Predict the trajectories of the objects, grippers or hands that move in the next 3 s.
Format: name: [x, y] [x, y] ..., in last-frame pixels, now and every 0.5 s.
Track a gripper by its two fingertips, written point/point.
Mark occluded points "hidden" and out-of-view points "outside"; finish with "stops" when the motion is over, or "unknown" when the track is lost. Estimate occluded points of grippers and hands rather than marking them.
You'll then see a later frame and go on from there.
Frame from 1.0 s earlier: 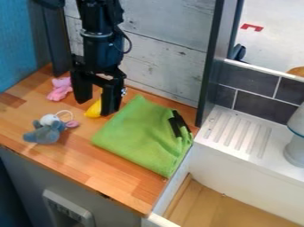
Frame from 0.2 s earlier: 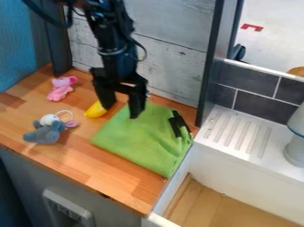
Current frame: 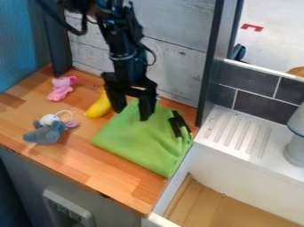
green folded cloth: [146, 136] [146, 136] [142, 149] [134, 152] [128, 155] [122, 159] [116, 163]
black robot gripper: [119, 111]/[145, 120] [128, 111]/[150, 123] [121, 135]/[140, 149] [105, 144]/[127, 157] [97, 141]/[121, 152] [101, 119]/[124, 130] [105, 96]/[128, 108]

